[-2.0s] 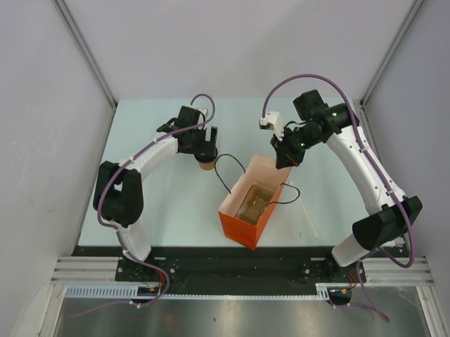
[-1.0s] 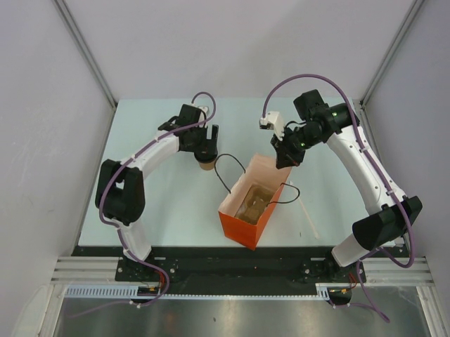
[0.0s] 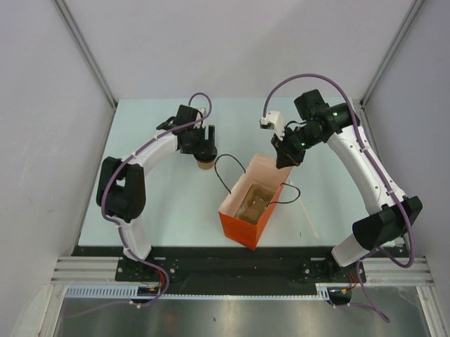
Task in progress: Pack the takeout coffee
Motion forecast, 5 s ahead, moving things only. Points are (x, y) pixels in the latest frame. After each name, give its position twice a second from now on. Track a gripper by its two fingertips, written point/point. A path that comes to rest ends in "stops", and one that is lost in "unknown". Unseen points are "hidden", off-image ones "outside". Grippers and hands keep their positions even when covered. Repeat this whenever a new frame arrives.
brown coffee cup with black lid: (205, 158) (202, 148) (202, 139) (224, 164) (224, 169) (218, 185) (226, 185) hidden hidden hidden hidden
orange paper bag: (253, 201) (253, 201) (249, 206) (252, 203) (247, 202) (235, 186) (232, 184) (229, 180) (235, 174) (242, 171) (241, 166)
cardboard cup carrier: (253, 209) (253, 209) (248, 214) (247, 213) (242, 211) (235, 185) (234, 177) (231, 174) (236, 173) (243, 173) (244, 169)
robot's left gripper: (197, 153)/(215, 153) (192, 145)/(210, 148) (189, 128)/(202, 149) (223, 150)/(226, 180) (221, 155)/(223, 186) (214, 172)/(214, 203) (222, 174)/(224, 202) (230, 172)/(234, 198) (226, 173)/(231, 196) (223, 170)/(228, 194) (232, 171)/(233, 195)
robot's right gripper: (278, 166)/(278, 166) (277, 166)/(277, 166) (267, 169)/(267, 169) (265, 168)/(265, 168) (257, 166)/(257, 166) (250, 155)/(250, 155) (249, 152)/(249, 152) (247, 154)/(247, 154) (258, 153)/(258, 153) (271, 167)/(275, 161) (266, 140)/(277, 122)

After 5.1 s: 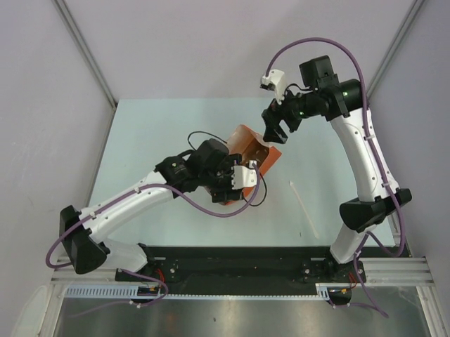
orange paper bag: (241, 165) (237, 166) (232, 167) (228, 164) (218, 181) (236, 181) (238, 181) stops
cardboard cup carrier: (244, 168) (240, 167) (232, 170) (227, 170) hidden hidden hidden hidden (243, 196) stops
robot's left gripper: (232, 171)/(233, 195) (233, 172)/(233, 196) (233, 172)/(233, 196) (227, 171)/(227, 195) (219, 161)/(222, 185) (215, 170)/(217, 193) (219, 171)/(220, 194) (222, 173)/(222, 196) (222, 173)/(223, 196) (223, 172)/(224, 195) (226, 170)/(226, 194)
robot's right gripper: (264, 139)/(275, 120) (249, 134)/(253, 108) (242, 137)/(241, 125) (242, 132)/(242, 132) (246, 152)/(246, 152) (249, 159)/(257, 154) (241, 143)/(247, 121) (242, 150)/(243, 135) (238, 152)/(238, 152) (248, 139)/(252, 118) (254, 160)/(257, 138)

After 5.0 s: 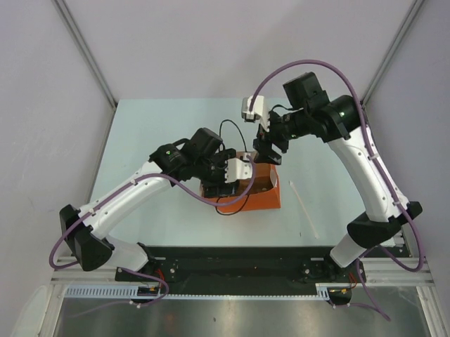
orange paper bag: (240, 183) (240, 183) (238, 176) (231, 185) (231, 189) (231, 191) (230, 190) (232, 193) (233, 194) (233, 190) (233, 184)
robot's left gripper: (226, 170)/(226, 194) (227, 170)/(226, 194) (227, 168)/(227, 192) (223, 173)/(223, 197) (225, 178)/(226, 201) (233, 176)/(234, 199) (239, 178)/(239, 201) (241, 182)/(240, 206) stops
robot's right gripper: (255, 160)/(257, 137) (250, 167)/(251, 153) (246, 150)/(246, 150) (245, 162)/(245, 162) (241, 165)/(241, 165) (240, 168)/(240, 168) (239, 170)/(239, 170) (239, 170)/(239, 170) (239, 171)/(239, 171) (240, 169)/(240, 169) (242, 162)/(242, 162)

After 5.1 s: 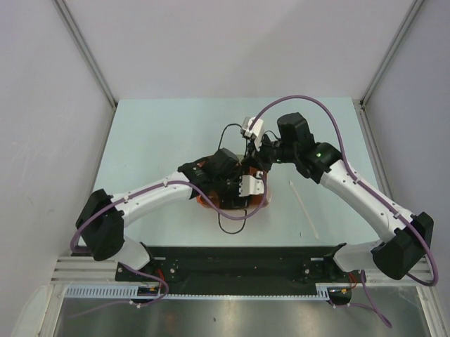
orange paper bag: (233, 183) (231, 181) (228, 183) (230, 188) (229, 188) (229, 187) (229, 180) (230, 183) (227, 191) (226, 190) (227, 187)
robot's left gripper: (239, 182)/(238, 204) (236, 177)/(236, 200) (229, 179)/(228, 203) (221, 179)/(220, 202) (218, 179)/(217, 202) (220, 176)/(220, 198) (220, 174)/(221, 196) (220, 175)/(220, 196) (221, 185)/(220, 207) stops
robot's right gripper: (242, 162)/(242, 162) (241, 159)/(241, 159) (243, 158)/(243, 158) (239, 162)/(239, 162) (238, 164)/(238, 164) (243, 161)/(243, 161) (246, 162)/(246, 162) (248, 163)/(248, 163) (245, 173)/(245, 173) stops

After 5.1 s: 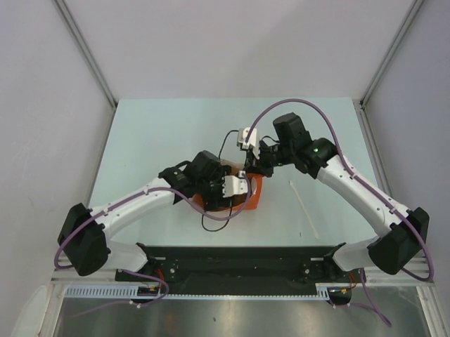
orange paper bag: (227, 187) (228, 182) (229, 179) (229, 178) (230, 178) (230, 178) (230, 176) (229, 175) (228, 173) (227, 170) (227, 166)
robot's left gripper: (221, 184)/(222, 205) (224, 183)/(225, 203) (228, 183)/(229, 202) (228, 180)/(230, 199) (222, 178)/(227, 200) (219, 175)/(225, 198) (221, 170)/(227, 193) (223, 160)/(230, 184) (222, 157)/(229, 182) (223, 144)/(233, 169) (217, 119)/(232, 142)
robot's right gripper: (243, 171)/(243, 171) (245, 166)/(245, 166) (246, 162)/(246, 162) (247, 161)/(247, 161) (247, 161)/(247, 161) (247, 159)/(247, 159) (247, 159)/(247, 159) (247, 159)/(247, 159) (246, 156)/(246, 156) (245, 153)/(245, 153) (243, 150)/(243, 148)

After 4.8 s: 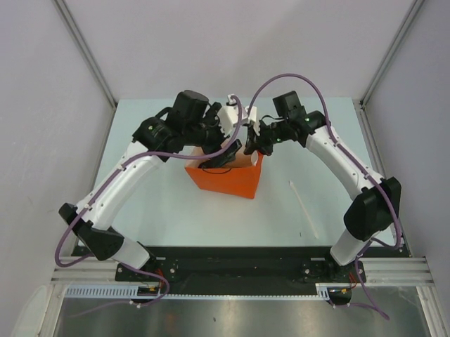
orange paper bag: (226, 168) (228, 162) stops
white wrapped straw: (304, 209) (304, 209) (304, 209) (304, 209) (304, 209) (304, 209) (327, 166) (311, 87) (251, 94) (231, 130) hidden
robot's left gripper: (222, 133)/(235, 157) (206, 110)/(224, 131) (175, 97)/(198, 111) (158, 112)/(181, 119) (152, 130)/(176, 135) (149, 134)/(173, 139) (152, 136)/(175, 141) (157, 124)/(179, 129) (156, 112)/(179, 119) (160, 117)/(182, 124) (161, 121)/(182, 129)
robot's right gripper: (244, 153)/(244, 153) (240, 146)/(243, 134) (251, 128)/(259, 113) (301, 192)/(312, 183) (300, 200)/(307, 196) (297, 200)/(300, 198) (315, 165)/(315, 165) (330, 60)/(330, 60) (236, 78)/(236, 78) (228, 139)/(228, 139) (230, 149)/(232, 144)

